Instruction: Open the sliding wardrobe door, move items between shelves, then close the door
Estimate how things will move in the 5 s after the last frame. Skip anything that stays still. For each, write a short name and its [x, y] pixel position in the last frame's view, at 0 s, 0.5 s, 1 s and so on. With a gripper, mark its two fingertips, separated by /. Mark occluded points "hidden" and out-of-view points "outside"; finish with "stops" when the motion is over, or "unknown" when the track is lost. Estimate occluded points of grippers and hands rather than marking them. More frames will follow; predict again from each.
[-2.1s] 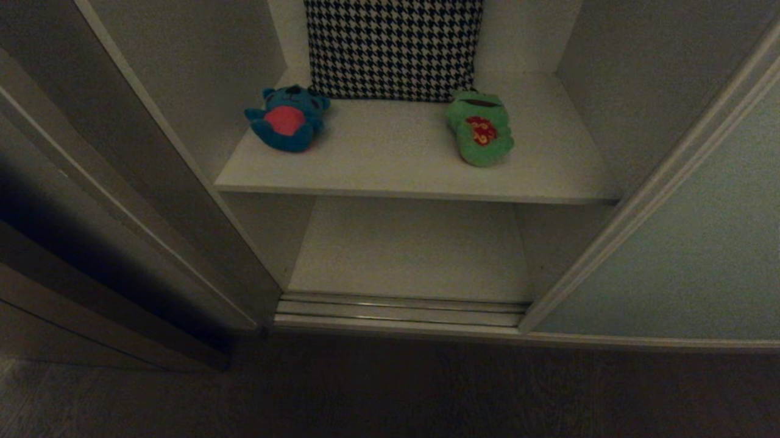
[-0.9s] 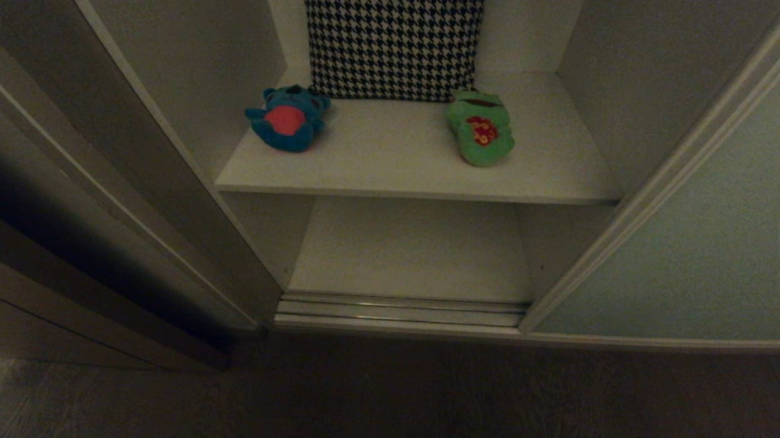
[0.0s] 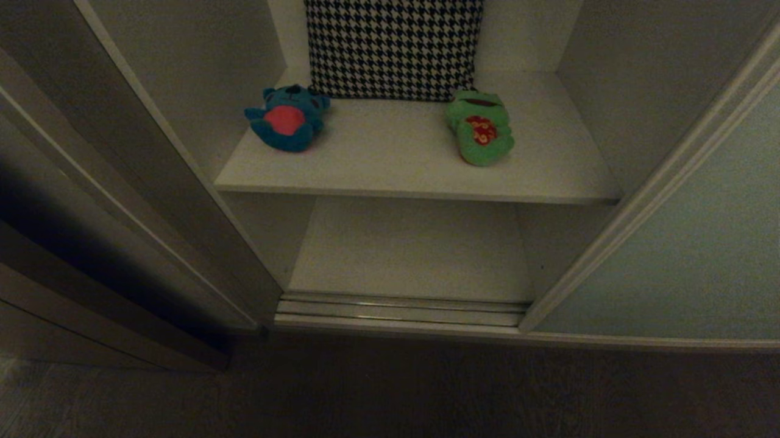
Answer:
pale green sliding wardrobe door: [692, 231] [692, 231] [692, 231] [692, 231] [692, 231] [692, 231] [687, 220] [672, 198] [619, 178] [559, 161] [494, 148]
robot's right gripper: outside outside outside outside [740, 144]/[741, 145] [721, 141]/[722, 142] [692, 140]/[693, 141] [626, 143]/[627, 143] [525, 144]/[526, 144] [589, 161]/[590, 161] [741, 210]/[742, 210]

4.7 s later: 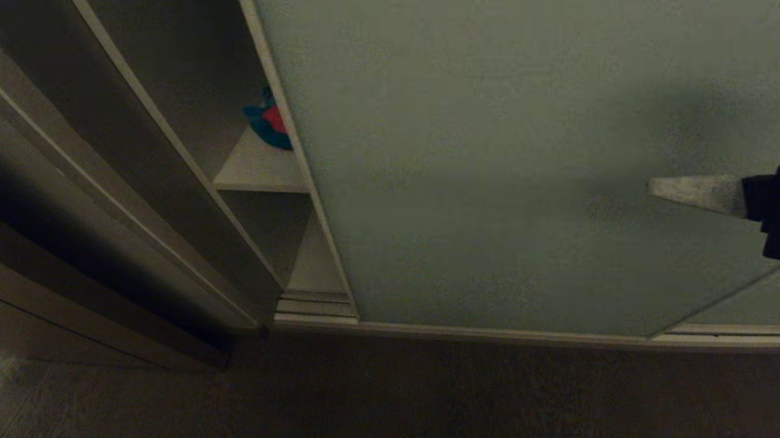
pale green sliding wardrobe door: [526, 155] [466, 143] [420, 134] [430, 136] [440, 137] [434, 136] [426, 135] [419, 134] stops
robot's right gripper: [655, 185]/[656, 185] outside outside outside outside outside [779, 159]/[779, 160] [775, 180]/[777, 180] outside outside outside

